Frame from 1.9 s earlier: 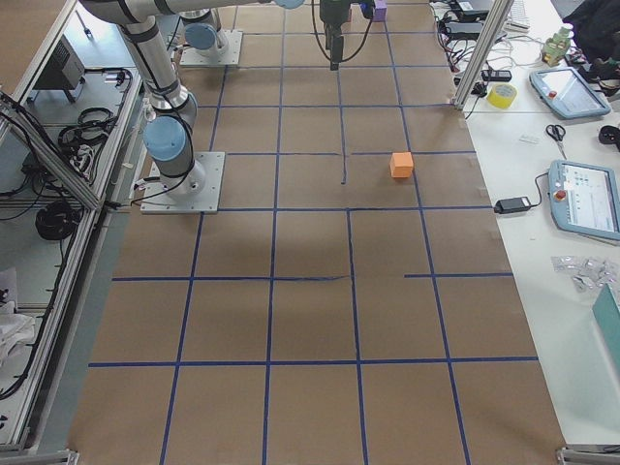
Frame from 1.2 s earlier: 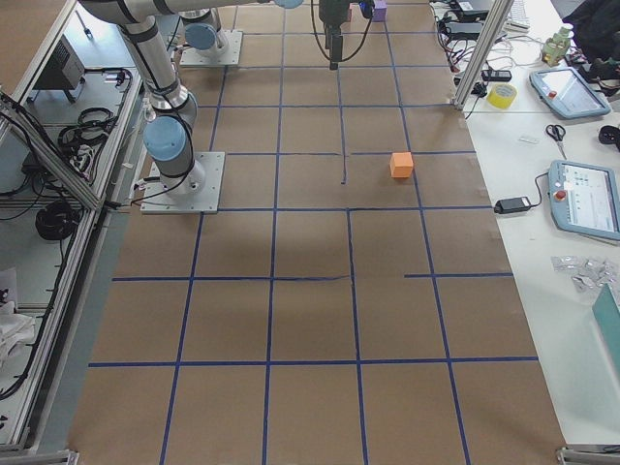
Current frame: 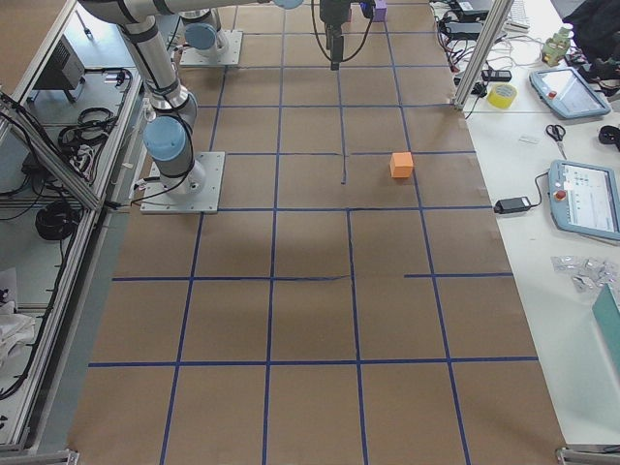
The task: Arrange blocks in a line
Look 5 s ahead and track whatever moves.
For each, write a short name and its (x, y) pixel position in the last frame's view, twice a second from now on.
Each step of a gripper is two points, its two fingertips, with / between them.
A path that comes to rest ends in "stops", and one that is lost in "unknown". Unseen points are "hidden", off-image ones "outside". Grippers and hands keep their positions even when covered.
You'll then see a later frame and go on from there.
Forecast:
orange block: (401, 165) (401, 165) (401, 165) (401, 165) (401, 165) (401, 165) (401, 165) (401, 165) (401, 165) (400, 148) (399, 131)
robot's right gripper: (331, 51)/(335, 70) (332, 52)/(336, 71) (335, 58)/(338, 77) (343, 75)/(346, 94) (371, 98)/(375, 117) (387, 122)/(391, 141) (396, 138)/(400, 157) (400, 150)/(404, 168) (399, 153)/(403, 172) (399, 158)/(402, 172) (403, 149)/(405, 161)

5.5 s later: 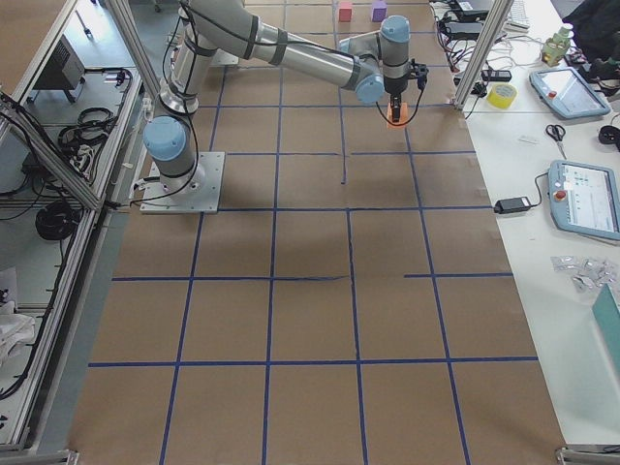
orange block: (397, 113) (384, 104) (371, 94) (364, 90) stops
robot's left gripper: outside outside outside outside outside outside outside outside outside outside (366, 24)/(370, 34)
robot's right gripper: (396, 110)/(396, 122) (379, 90)/(377, 100) (366, 87)/(365, 97) (362, 87)/(363, 97) (360, 88)/(361, 98) (360, 84)/(361, 99) (365, 65)/(365, 81) (367, 55)/(365, 73) (362, 61)/(362, 80) (359, 61)/(358, 81) (352, 55)/(351, 75)

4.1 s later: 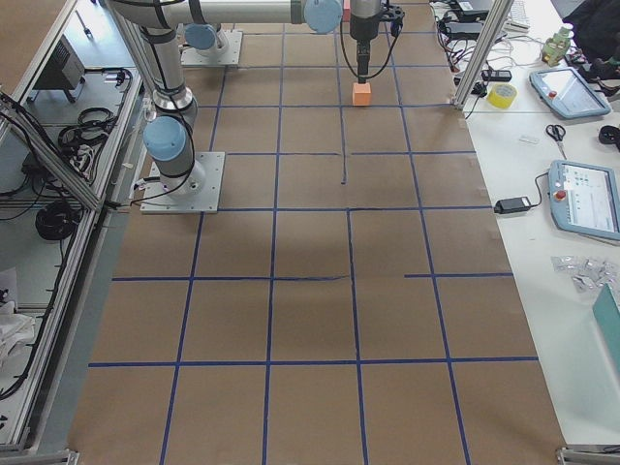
orange block: (361, 94) (361, 94) (361, 94) (361, 94) (361, 94) (361, 93) (367, 75) (373, 56) (378, 31) hidden hidden
robot's left gripper: outside (354, 1)/(359, 8) (369, 33)/(373, 44) (374, 64)/(375, 76) (372, 75)/(372, 87) (369, 82)/(368, 94) (360, 87)/(360, 98) (365, 76)/(366, 84) (374, 28)/(378, 35) outside/(371, 3) outside/(369, 1)
robot's right gripper: (363, 65)/(362, 84) (357, 59)/(356, 78) (351, 55)/(350, 75) stops

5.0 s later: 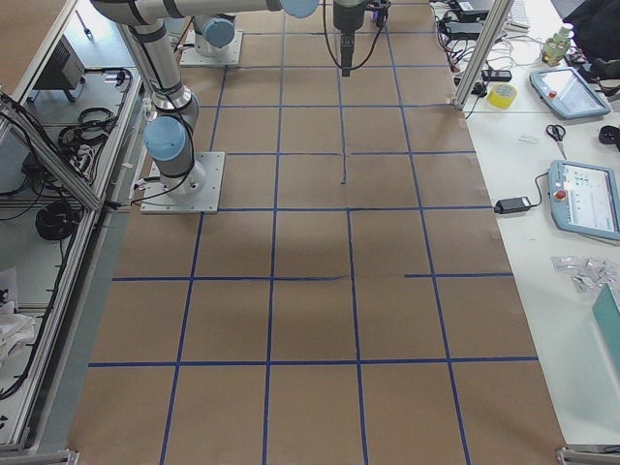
robot's left gripper: outside/(368, 1) outside/(367, 1) outside/(364, 0) outside/(361, 4) (358, 3)/(359, 8) (356, 8)/(357, 12) (355, 10)/(356, 15) (356, 8)/(357, 14) outside/(359, 8) outside outside
robot's right gripper: (347, 57)/(346, 76) (347, 57)/(346, 76) (347, 56)/(345, 75) (346, 54)/(345, 74) (342, 51)/(341, 69) (342, 50)/(340, 68) (341, 50)/(339, 69) (336, 53)/(335, 72) stops

